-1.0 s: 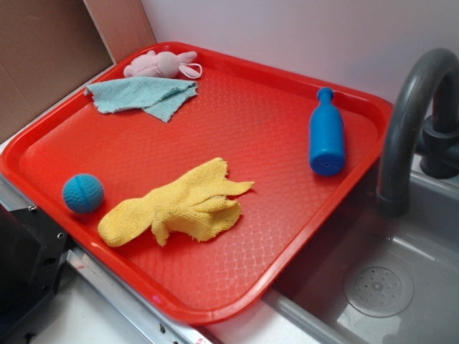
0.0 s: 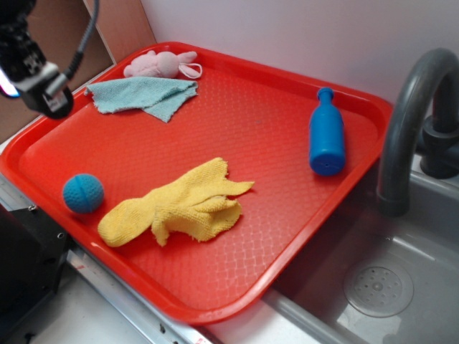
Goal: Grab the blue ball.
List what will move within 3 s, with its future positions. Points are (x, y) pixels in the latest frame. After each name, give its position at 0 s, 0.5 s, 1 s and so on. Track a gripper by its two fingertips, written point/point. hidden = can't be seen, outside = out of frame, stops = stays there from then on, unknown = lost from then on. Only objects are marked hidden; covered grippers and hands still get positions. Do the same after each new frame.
blue ball: (83, 193) (83, 193) (83, 194) (82, 195) (80, 196) (74, 132) (67, 67)
robot's right gripper: (22, 89)/(60, 102) (57, 155)/(90, 168) (79, 181)/(113, 199) (87, 203)/(118, 227) (83, 201)/(104, 214) (81, 137)/(101, 140) (67, 40)/(86, 41)

